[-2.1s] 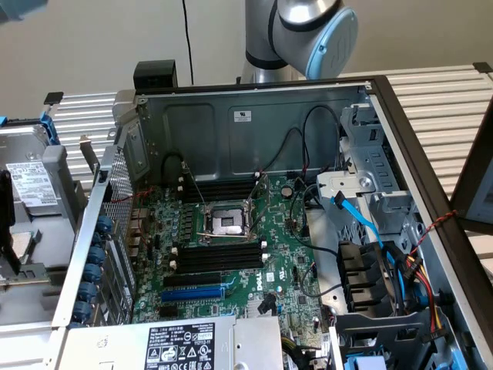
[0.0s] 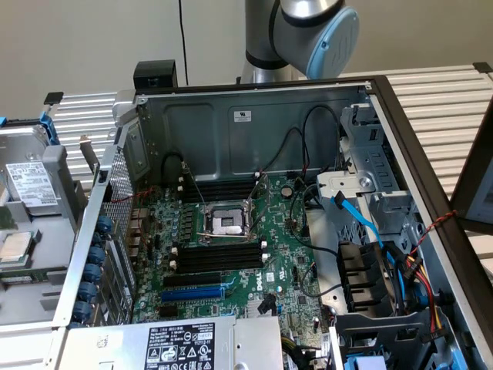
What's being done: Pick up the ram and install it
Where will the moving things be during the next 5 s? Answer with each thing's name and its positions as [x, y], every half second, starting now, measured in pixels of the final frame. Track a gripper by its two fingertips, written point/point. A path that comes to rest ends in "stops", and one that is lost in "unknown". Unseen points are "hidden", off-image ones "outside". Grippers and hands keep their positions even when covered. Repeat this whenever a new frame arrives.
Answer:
green RAM stick: [0, 221] [0, 210] hidden hidden [0, 183] [1, 181] [3, 178] [5, 175] [10, 172] [30, 171] [51, 169]
black robot gripper: outside outside outside outside outside outside outside outside [23, 171]/[25, 166] [44, 170]/[46, 165] [65, 169]/[67, 164]

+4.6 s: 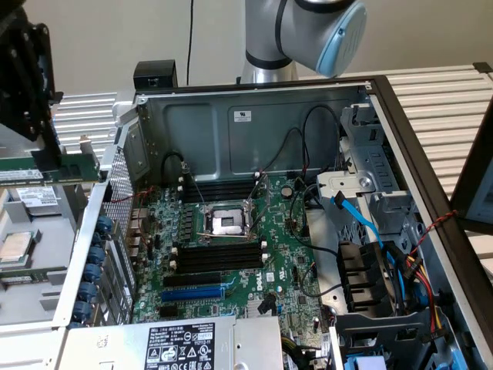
green RAM stick: [35, 170] [55, 169] [76, 168] [97, 166] [119, 165] [140, 164] [160, 163] [181, 161] [202, 160] [209, 153] [213, 144]
black robot gripper: [48, 170]/[50, 165] [69, 169]/[71, 164] [91, 167]/[93, 163] [114, 166]/[115, 162] [136, 165]/[137, 160] [157, 163]/[158, 159] [179, 162]/[179, 158] [200, 161]/[200, 156] [221, 160]/[221, 155] [228, 153]/[228, 148] [232, 145]/[232, 140]

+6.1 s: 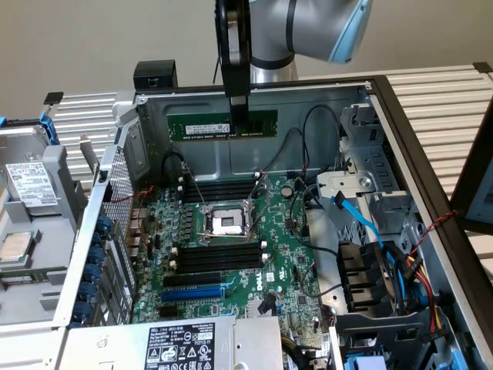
green RAM stick: [223, 126] [223, 128] [223, 131] [224, 134] [224, 136] [224, 144] [225, 151] [225, 158] [223, 164] [222, 170] [220, 175]
black robot gripper: [240, 126]/[240, 122] [241, 129]/[241, 124] [241, 132]/[241, 127] [241, 135]/[241, 130] [241, 137]/[241, 133] [241, 144]/[241, 140] [241, 152]/[241, 147] [241, 159]/[241, 154] [239, 164]/[239, 160] [237, 170]/[237, 165] [235, 175]/[235, 170]

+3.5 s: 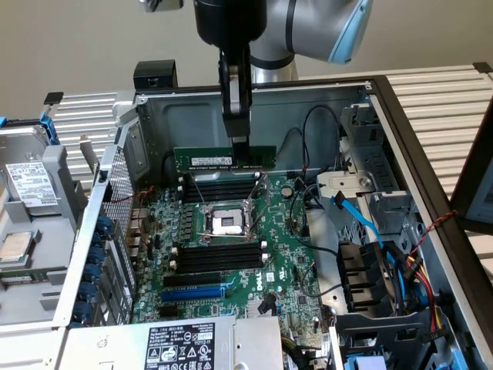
green RAM stick: [225, 158] [223, 164] [222, 170] [220, 175] [219, 181] [217, 188] [218, 195] [219, 201] [220, 207] [221, 215] [221, 228]
black robot gripper: [241, 159]/[241, 154] [239, 164]/[239, 160] [237, 170]/[237, 165] [235, 175]/[235, 170] [233, 181]/[233, 176] [232, 187]/[232, 182] [232, 194]/[232, 190] [232, 200]/[232, 196] [233, 207]/[233, 202] [233, 214]/[233, 210] [233, 227]/[233, 222]

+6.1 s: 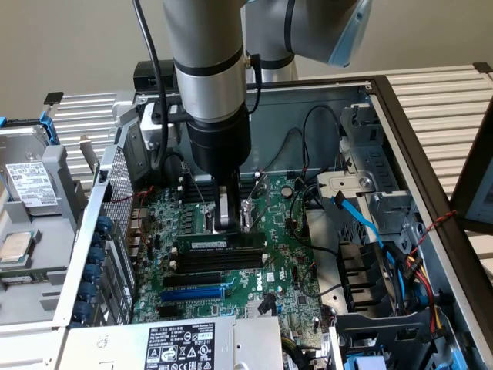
green RAM stick: [221, 243] [221, 247] [221, 248] [220, 250] stops
black robot gripper: [233, 242]/[233, 237] [233, 246]/[233, 241] [233, 247]/[233, 243] [231, 249]/[231, 244] stops

